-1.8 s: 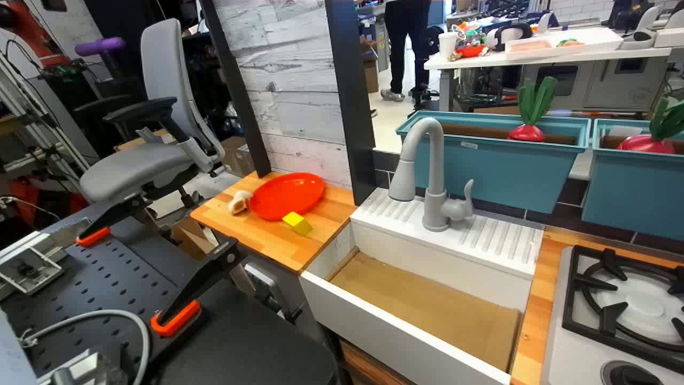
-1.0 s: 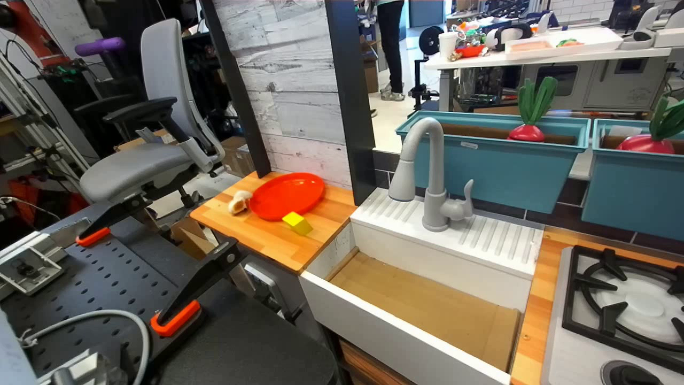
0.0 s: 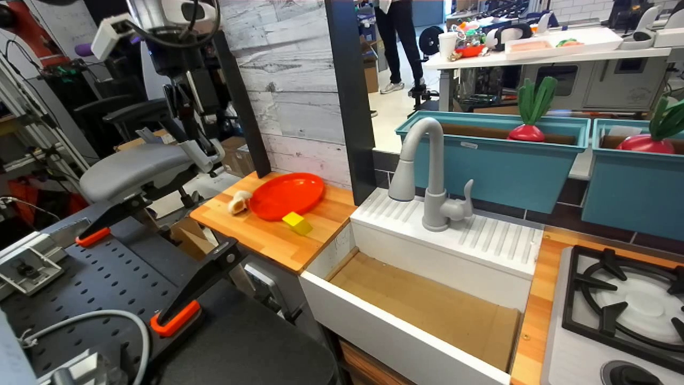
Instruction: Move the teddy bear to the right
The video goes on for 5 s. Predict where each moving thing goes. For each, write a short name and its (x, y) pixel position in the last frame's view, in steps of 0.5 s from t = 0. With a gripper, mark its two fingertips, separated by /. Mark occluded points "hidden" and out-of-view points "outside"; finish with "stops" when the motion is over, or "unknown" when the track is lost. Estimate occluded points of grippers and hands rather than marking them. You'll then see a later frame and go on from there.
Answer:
small cream teddy bear: (240, 202) (240, 202) (240, 202) (239, 201) (234, 197) (231, 185) (244, 172) (259, 161) (297, 176) (308, 189) (318, 199)
gripper: (215, 137)/(197, 139) (227, 174)/(208, 173) (237, 198)/(218, 197) (243, 206)/(229, 206) (239, 204)/(235, 203) (230, 186)/(227, 186) (230, 161)/(227, 161) (263, 167)/(260, 166) (298, 184)/(296, 182) (314, 196)/(313, 193) (318, 209)/(317, 206)

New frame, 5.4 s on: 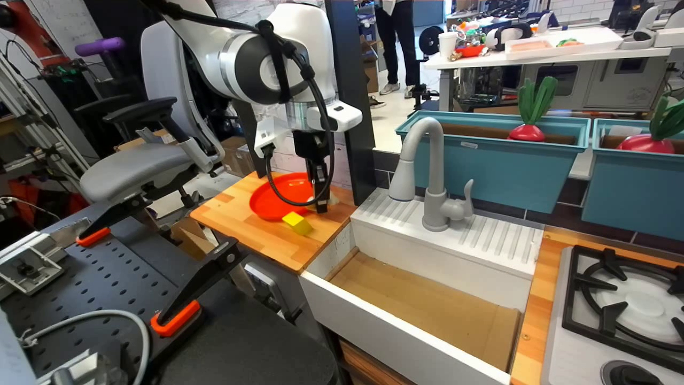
gripper: (322, 212)/(319, 204) (315, 201)/(308, 183) (279, 188)/(271, 169) (266, 205)/(260, 187) (271, 220)/(270, 200) (275, 228)/(282, 202) (270, 227)/(285, 198) (269, 232)/(289, 203) (273, 240)/(296, 210) (277, 238)/(300, 209) (281, 232)/(303, 206)

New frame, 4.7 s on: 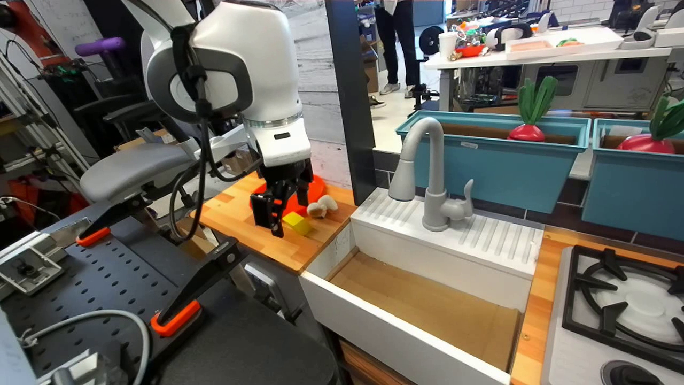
yellow block: (297, 224) (297, 224) (297, 222) (295, 220) (285, 199) (280, 188) (281, 186) (282, 185) (282, 190) (282, 195) (282, 196)
gripper: (279, 235)/(302, 207) (282, 234)/(302, 208) (289, 237)/(302, 220) (291, 230)/(297, 222) (279, 214)/(285, 205) (278, 188)/(282, 180) (280, 180)/(283, 173) (283, 193)/(284, 186) (284, 201)/(284, 194) (282, 202)/(282, 184) (272, 198)/(274, 179)

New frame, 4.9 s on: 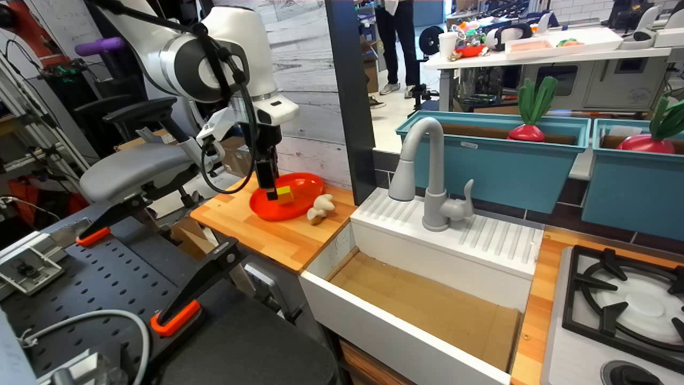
yellow block: (282, 196) (282, 196) (282, 196) (282, 196) (278, 193) (271, 188) (253, 184) (237, 185) (235, 189) (236, 191) (237, 194)
gripper: (274, 199)/(275, 179) (269, 199)/(271, 180) (274, 200)/(276, 182) (281, 202)/(282, 186) (283, 197)/(283, 190) (280, 192)/(280, 186) (250, 185)/(248, 180) (236, 183)/(233, 180) (238, 193)/(234, 190) (242, 193)/(236, 191) (245, 187)/(233, 183)

